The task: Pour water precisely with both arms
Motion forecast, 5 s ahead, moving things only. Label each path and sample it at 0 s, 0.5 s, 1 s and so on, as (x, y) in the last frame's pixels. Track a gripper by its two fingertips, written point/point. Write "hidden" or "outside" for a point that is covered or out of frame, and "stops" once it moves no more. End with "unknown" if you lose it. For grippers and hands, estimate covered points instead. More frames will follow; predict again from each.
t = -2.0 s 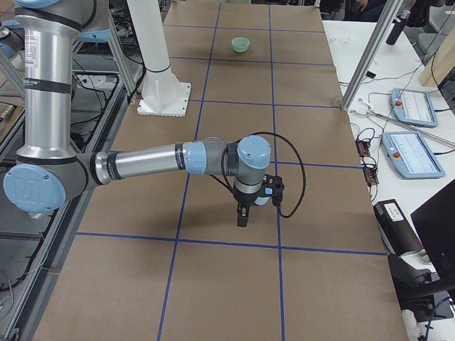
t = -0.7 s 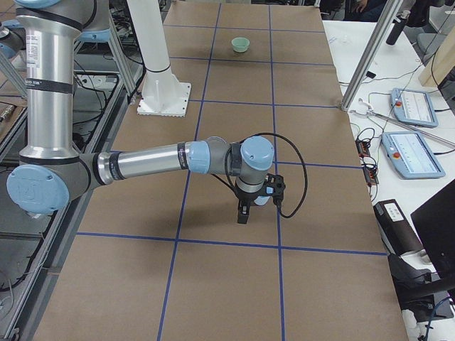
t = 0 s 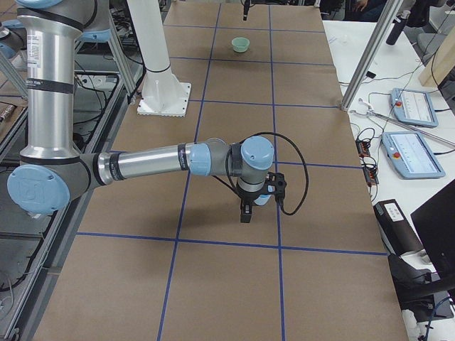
light green bowl: (240, 45) (240, 45) (240, 45) (242, 47) (246, 53) (250, 59) (250, 70) (251, 80) (251, 90) (251, 97) (251, 97)
robot's left gripper: (246, 17)/(245, 22) (245, 29)/(242, 35) (244, 36)/(242, 41) (243, 42)/(242, 45) (244, 44)/(244, 45) (252, 52)/(252, 52) (247, 70)/(247, 70) (247, 86)/(247, 86) (249, 91)/(249, 91) stops

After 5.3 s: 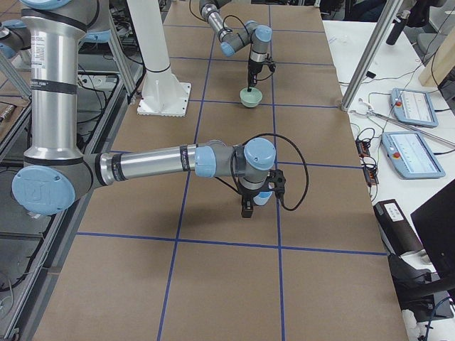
robot's left gripper: (249, 93)/(249, 93) (249, 91)/(250, 95) (254, 74)/(256, 78) (254, 42)/(254, 49) (256, 31)/(252, 38) stops
robot's right gripper: (244, 190)/(244, 213) (244, 190)/(244, 213) (246, 188)/(247, 211) (248, 179)/(252, 202) (244, 195)/(255, 215) (239, 200)/(253, 217) (241, 193)/(255, 210) (249, 189)/(262, 205) (252, 189)/(264, 204) (255, 189)/(268, 204) (257, 188)/(269, 204)

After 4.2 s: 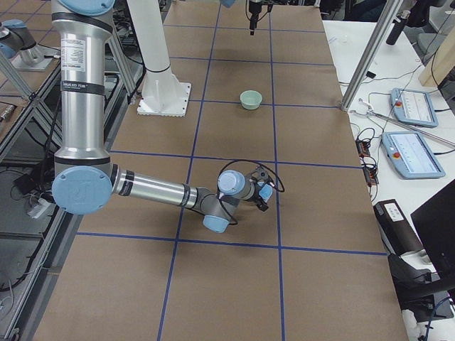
light blue cup: (263, 193) (263, 193) (264, 193) (265, 189) (267, 184) (267, 175) (261, 149) (255, 122) (251, 105) (251, 101) (250, 98)
robot's right gripper: (253, 189)/(265, 205) (256, 189)/(268, 204) (257, 188)/(269, 203) (257, 188)/(269, 203) (259, 187)/(269, 198) (264, 172)/(274, 182) (270, 142)/(279, 151) (258, 114)/(267, 119) (246, 103)/(254, 106) (246, 99)/(255, 98) (248, 100)/(257, 96)

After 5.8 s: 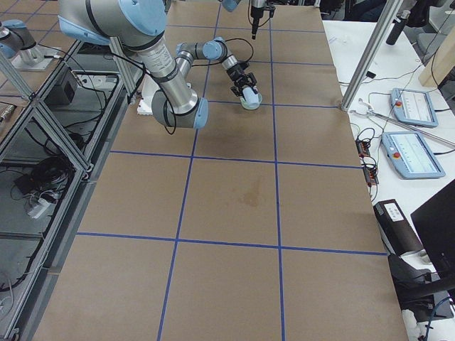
light blue cup: (250, 97) (250, 96) (250, 95) (251, 95) (252, 94) (253, 92) (254, 96) (256, 102) (264, 133) (262, 159) (261, 173)
robot's right gripper: (247, 102)/(256, 95) (247, 101)/(256, 94) (248, 102)/(257, 94) (249, 102)/(257, 94) (250, 100)/(258, 92) (251, 98)/(259, 89) (250, 98)/(256, 92) (253, 103)/(258, 103) (263, 129)/(266, 137) (260, 157)/(261, 167) (263, 173)/(262, 185)

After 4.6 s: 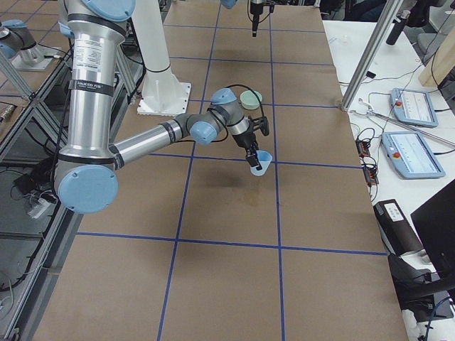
light blue cup: (261, 163) (261, 176) (262, 188) (259, 190) (256, 191) stops
robot's left gripper: (256, 32)/(255, 38) (256, 32)/(255, 38) (256, 32)/(255, 38) (256, 32)/(254, 38) (256, 32)/(254, 38) (256, 32)/(255, 39) (256, 32)/(255, 39) (256, 32)/(255, 39) (254, 43)/(253, 50) (250, 67)/(251, 75) (247, 86)/(249, 95)
robot's right gripper: (260, 160)/(261, 170) (263, 177)/(262, 189) (262, 184)/(261, 197) (259, 187)/(258, 200) (255, 185)/(254, 199) (254, 185)/(253, 201) (254, 185)/(253, 202) (253, 182)/(252, 199) (254, 180)/(253, 198) (260, 185)/(260, 205) (264, 193)/(270, 216)

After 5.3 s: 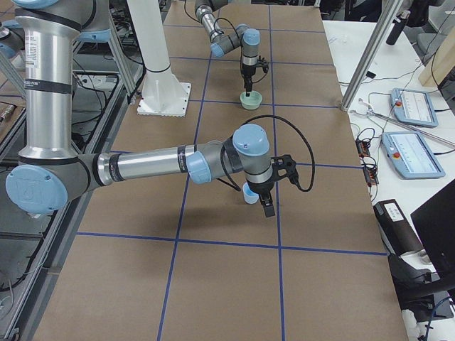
light green bowl: (251, 99) (251, 99) (256, 88) (252, 64) (250, 48) (251, 43) stops
robot's left gripper: (246, 89)/(248, 97) (247, 94)/(248, 97) (255, 85)/(255, 85) (252, 60)/(252, 60) (251, 44)/(251, 44) (253, 38)/(253, 38) (253, 37)/(253, 38) (255, 32)/(254, 35) (261, 21)/(260, 24) (265, 14)/(264, 19) (268, 3)/(267, 9)
robot's right gripper: (263, 191)/(270, 214) (263, 190)/(269, 213) (261, 188)/(267, 212) (260, 187)/(267, 211) (260, 186)/(267, 210) (261, 186)/(267, 209) (261, 185)/(267, 209) (261, 185)/(268, 208) (263, 184)/(269, 207) (270, 186)/(278, 209) (269, 191)/(276, 214)

